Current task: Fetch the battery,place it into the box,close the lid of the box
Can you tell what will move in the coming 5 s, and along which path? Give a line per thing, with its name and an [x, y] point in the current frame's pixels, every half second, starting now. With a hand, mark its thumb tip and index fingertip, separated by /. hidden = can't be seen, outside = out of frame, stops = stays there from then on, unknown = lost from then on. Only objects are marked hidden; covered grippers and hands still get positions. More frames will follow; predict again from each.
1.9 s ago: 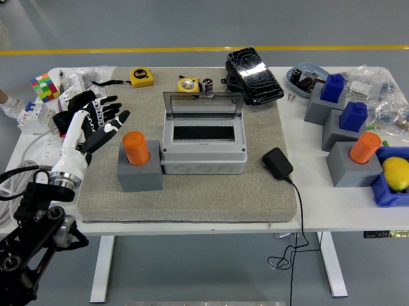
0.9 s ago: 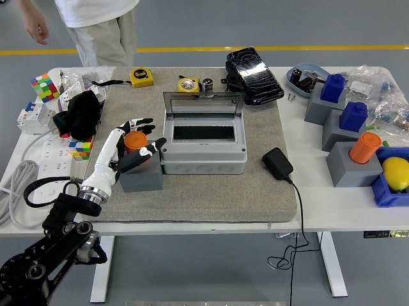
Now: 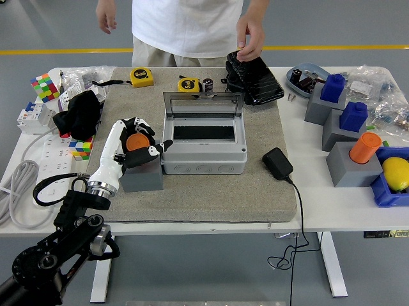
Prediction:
orange cylinder battery: [139, 149] [141, 147] [142, 135] [189, 124] [214, 123] [218, 125] [211, 126] [204, 124] stops
white and black robot hand: [172, 142]/[154, 134] [160, 124]/[159, 136] [167, 117]/[166, 130] [211, 128]/[207, 117] [236, 138]/[231, 118] [244, 142]/[239, 122] [250, 140]/[244, 119] [255, 135]/[248, 112] [245, 137]/[237, 112] [225, 144]/[216, 119] [211, 155]/[202, 132]
human hand on the left: [114, 27]/[109, 33] [129, 24]/[123, 30] [132, 28]/[127, 34] [132, 29]/[127, 35] [132, 30]/[127, 36] [132, 31]/[126, 37] [131, 31]/[126, 37] [131, 32]/[126, 37] stops
human hand on the right: [241, 47]/[238, 58] [233, 67]/[231, 76] [233, 90]/[247, 110] [231, 97]/[245, 112] [233, 101]/[245, 117] [234, 102]/[246, 121] [233, 102]/[246, 122] [233, 102]/[247, 123] [232, 104]/[247, 123] stops

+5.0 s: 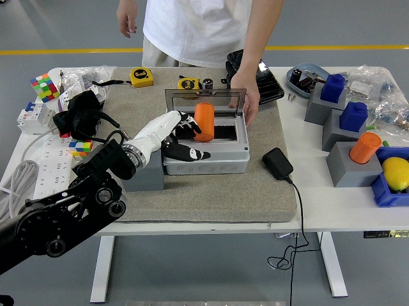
orange cylinder battery: [204, 122] [215, 122] [224, 122] [225, 122] [224, 122] [222, 122] [207, 121] [209, 120] [211, 119] stops
gray block with round hole: [142, 166] [142, 166] [142, 166] [142, 166] [142, 166] [139, 165] [124, 162] stops
light gray plastic box: [206, 141] [206, 141] [206, 141] [206, 141] [206, 141] [204, 140] [188, 138] [192, 138] [194, 138] stops
tinted transparent box lid: [205, 102] [205, 101] [205, 100] [205, 100] [205, 100] [204, 99] [194, 97] stops
white and black robot hand: [210, 155]/[201, 132] [232, 152]/[221, 130] [252, 149]/[241, 127] [267, 146]/[256, 124] [271, 150]/[261, 128] [252, 154]/[242, 134] [224, 147]/[212, 128] [233, 140]/[222, 121] [240, 131]/[229, 109] [240, 127]/[229, 101] [237, 129]/[225, 102]
human hand on the right: [232, 106]/[247, 122] [232, 105]/[247, 123] [232, 105]/[247, 122] [232, 105]/[247, 121] [232, 105]/[247, 122] [230, 105]/[244, 124] [222, 108]/[233, 128] [221, 104]/[235, 125] stops

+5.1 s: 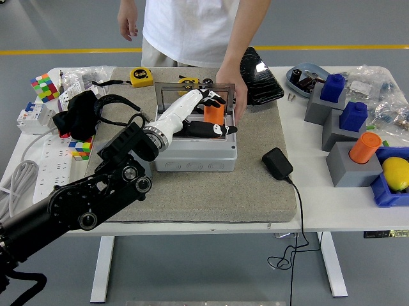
orange cylinder battery: [213, 119] [213, 120] [213, 129] stops
tinted transparent box lid: [195, 98] [196, 99] [195, 101] [196, 102] [196, 103] [196, 106] [196, 117] [196, 124] stops
white and black robot hand: [236, 129]/[225, 103] [229, 136]/[218, 108] [231, 131]/[220, 103] [211, 98]/[197, 70] [209, 98]/[195, 68] [223, 126]/[210, 96] [225, 138]/[212, 110] [222, 141]/[211, 115] [173, 77]/[161, 57] [101, 36]/[91, 25] [78, 34]/[68, 25]
human hand on the left: [134, 35]/[130, 41] [131, 25]/[128, 31] [111, 22]/[109, 29] [121, 23]/[120, 29] [120, 22]/[119, 28] [119, 24]/[117, 31] [125, 25]/[122, 31] [124, 24]/[123, 29] [88, 15]/[88, 19] outside outside
human hand on the right: [219, 101]/[236, 122] [224, 103]/[238, 122] [222, 105]/[237, 119] [222, 106]/[237, 124] [220, 105]/[238, 127] [224, 104]/[238, 127] [223, 107]/[238, 128] [222, 106]/[238, 126] [203, 55]/[215, 68] outside outside

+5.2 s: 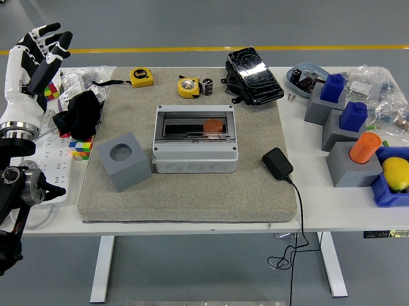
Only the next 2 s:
white and black robot hand: [69, 33]/[59, 25] [73, 39]/[63, 32] stops

